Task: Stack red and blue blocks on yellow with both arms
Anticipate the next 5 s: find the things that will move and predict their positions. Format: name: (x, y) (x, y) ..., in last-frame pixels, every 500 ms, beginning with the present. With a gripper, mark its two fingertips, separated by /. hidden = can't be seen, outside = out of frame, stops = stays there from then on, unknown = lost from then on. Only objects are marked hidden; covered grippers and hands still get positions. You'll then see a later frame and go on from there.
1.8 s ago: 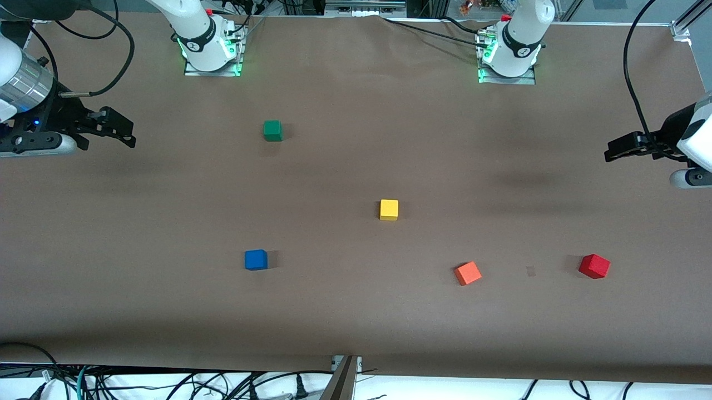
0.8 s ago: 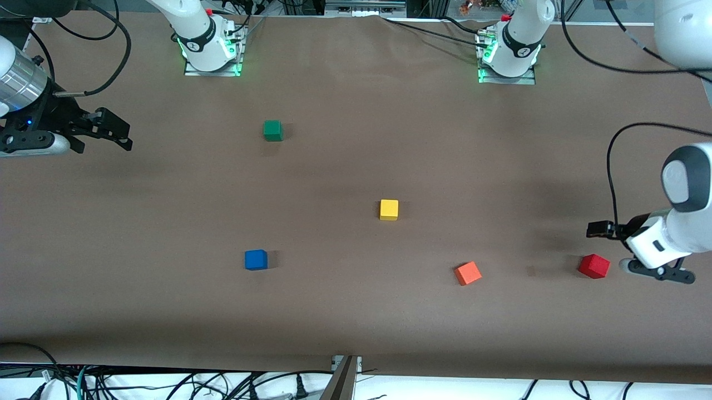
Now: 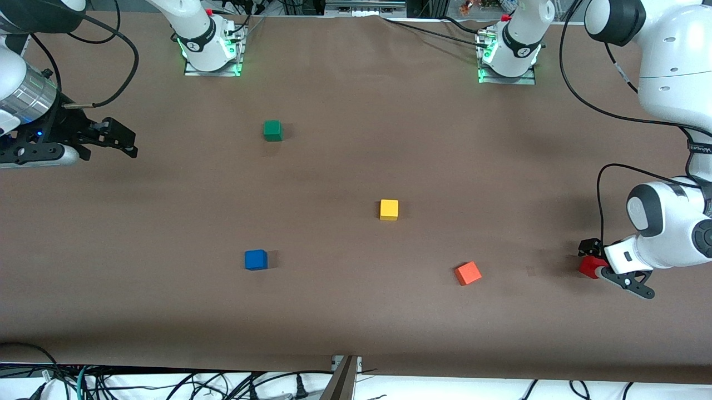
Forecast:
red block: (594, 266) (591, 265) (565, 267) (507, 258) (439, 238) hidden (397, 210) (393, 207) stops
blue block: (256, 260) (256, 260) (256, 260) (256, 260) (256, 260) (256, 260) (256, 260) (254, 262) (247, 259) (252, 252) (298, 229)
robot's left gripper: (582, 254)/(611, 269) (580, 253)/(606, 267) (571, 262)/(588, 271) (500, 251)/(519, 257) (412, 219)/(430, 221) (392, 208)/(410, 210) (384, 206)/(402, 207) (379, 201)/(397, 203) (381, 198)/(399, 199) (377, 199)/(407, 201) (439, 214)/(476, 209)
robot's right gripper: (91, 157)/(134, 155) (91, 158)/(134, 156) (122, 173)/(161, 170) (171, 218)/(205, 215) (203, 248)/(235, 245) (231, 256)/(262, 251) (238, 258)/(265, 254) (244, 260)/(262, 257) (234, 257)/(252, 254) (237, 250)/(256, 249) (280, 231)/(299, 233)

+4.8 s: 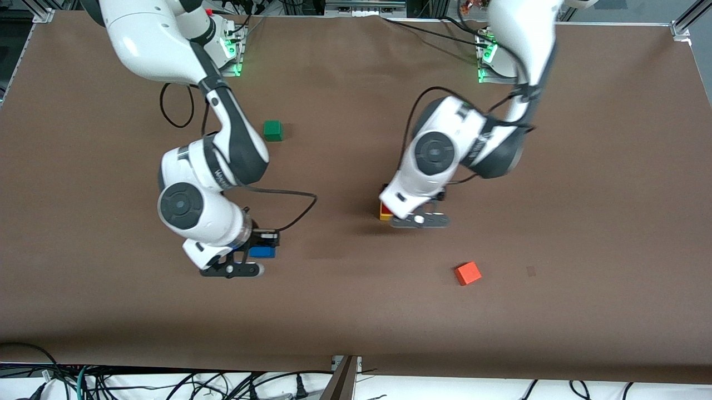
blue block: (263, 248) (334, 209) (365, 205) (389, 202) stops
robot's left gripper: (393, 199)/(427, 199) (487, 220)/(526, 213) (578, 200)/(619, 198) (584, 194)/(625, 191) (592, 180)/(635, 176) (585, 166)/(627, 163) stops
robot's right gripper: (252, 244)/(272, 244) (324, 205)/(343, 209) (373, 185)/(392, 188) (381, 197)/(399, 199) (385, 196)/(404, 198) (383, 196)/(402, 197) (383, 196)/(402, 197) (380, 195)/(405, 197) (352, 194)/(385, 201) (259, 211)/(295, 221) (187, 198)/(225, 206)

